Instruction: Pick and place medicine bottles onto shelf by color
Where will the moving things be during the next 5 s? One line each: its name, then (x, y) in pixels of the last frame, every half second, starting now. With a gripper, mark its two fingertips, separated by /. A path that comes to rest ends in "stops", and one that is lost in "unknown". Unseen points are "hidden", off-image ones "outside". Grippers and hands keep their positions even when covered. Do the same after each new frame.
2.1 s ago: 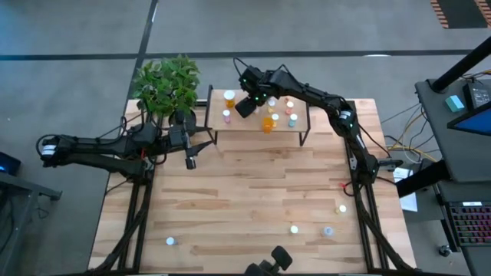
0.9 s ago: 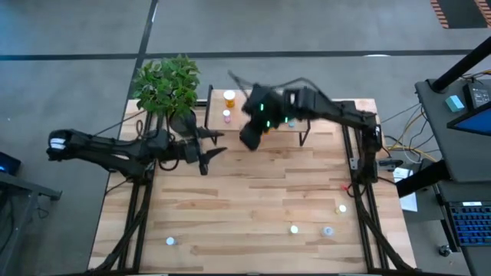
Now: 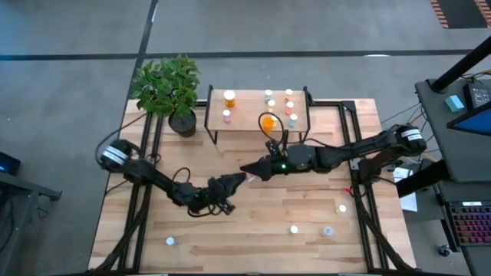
pink bottle with white cap: (252, 178) (253, 179) (252, 181) (249, 169) (245, 157) (242, 145) (241, 124) (241, 120) stops
robot's left gripper: (245, 175)/(247, 176) (251, 178)/(253, 178) (252, 178)/(253, 178) (252, 179)/(253, 179) (248, 172)/(250, 175) (242, 139)/(246, 142) (242, 118)/(246, 120) (240, 115)/(244, 117) stops
robot's right gripper: (241, 167)/(242, 167) (242, 169)/(243, 168) (242, 170)/(243, 170) (242, 170)/(244, 169) (257, 154)/(259, 150) (270, 159)/(271, 150) stops

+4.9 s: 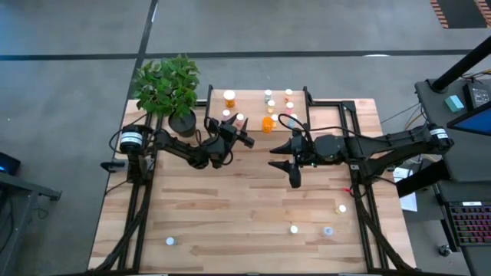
robot's left gripper: (239, 114)/(247, 118) (238, 114)/(246, 118) (236, 110)/(245, 114) (235, 110)/(244, 115) (233, 140)/(240, 150) (227, 139)/(234, 147) (226, 139)/(234, 147) (226, 134)/(233, 142) (226, 137)/(234, 146) (247, 191)/(245, 203) (181, 255)/(187, 257)
robot's right gripper: (268, 162)/(270, 152) (269, 162)/(270, 153) (269, 162)/(270, 153) (273, 160)/(275, 150) (278, 146)/(278, 136) (276, 135)/(276, 135) (266, 128)/(266, 128) (262, 125)/(262, 125) (263, 139)/(263, 139) (268, 153)/(268, 153) (275, 149)/(275, 149)

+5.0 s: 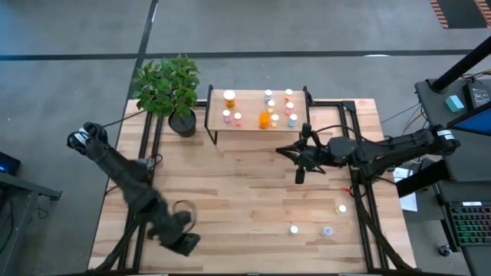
blue bottle with white cap: hidden hidden hidden hidden hidden (255, 181) (252, 133) (249, 85) hidden hidden hidden
robot's left gripper: (181, 255)/(187, 257) (163, 237)/(171, 240) (163, 241)/(174, 246) (165, 242)/(171, 244) (182, 254)/(187, 257) (241, 211)/(243, 216) (249, 121)/(251, 126) (245, 89)/(248, 93) (240, 96)/(242, 100) (241, 104)/(244, 108) (241, 106)/(244, 109)

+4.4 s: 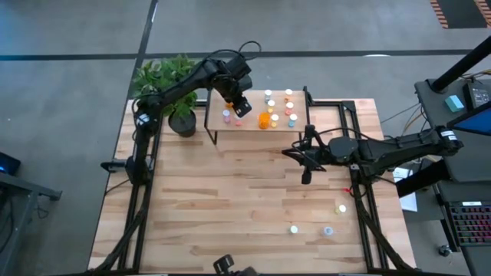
robot's left gripper: (241, 103)/(243, 107) (241, 106)/(244, 109) (239, 106)/(241, 110) (227, 103)/(230, 107) (210, 107)/(213, 111) (209, 117)/(213, 120) (210, 117)/(213, 120) (210, 117)/(213, 120) (210, 116)/(214, 120) (210, 118)/(214, 122) (209, 114)/(216, 120)

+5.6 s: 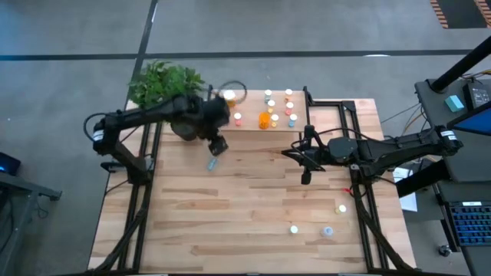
blue bottle with white cap: (213, 163) hidden hidden hidden hidden hidden (243, 183) (247, 180) (245, 176) (245, 176) (249, 175)
robot's left gripper: (216, 137)/(221, 145) (226, 176)/(232, 186) (206, 163)/(214, 169) (208, 159)/(216, 164) (209, 162)/(213, 165) (216, 166)/(219, 168) (244, 181)/(245, 186) (245, 177)/(247, 182) stops
robot's right gripper: (281, 152)/(281, 152) (281, 152)/(281, 152) (281, 152)/(281, 152) (281, 152)/(281, 152) (281, 152)/(281, 152) (281, 152)/(281, 152) (275, 168)/(274, 165) (257, 178)/(254, 163) (248, 182)/(245, 168) (247, 178)/(246, 172) (248, 179)/(246, 172)

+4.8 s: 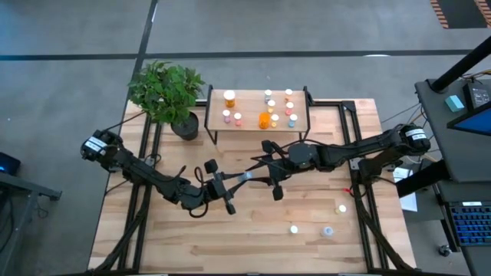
blue bottle with white cap: (245, 176) (254, 173) (249, 130) hidden hidden hidden hidden hidden (248, 98) stops
robot's left gripper: (244, 174)/(246, 179) (241, 170)/(245, 182) (233, 163)/(239, 177) (221, 149)/(229, 160) (219, 147)/(227, 159) (219, 148)/(228, 160) (220, 148)/(228, 160) (222, 153)/(229, 165) (224, 156)/(232, 168) stops
robot's right gripper: (247, 178)/(246, 172) (252, 178)/(251, 172) (249, 127)/(250, 121) (246, 99)/(248, 94) (246, 95)/(247, 91) (245, 97)/(248, 91) (248, 92)/(252, 84) (259, 189)/(258, 179) (293, 226)/(294, 215) (294, 238)/(294, 225) (293, 236)/(293, 226)

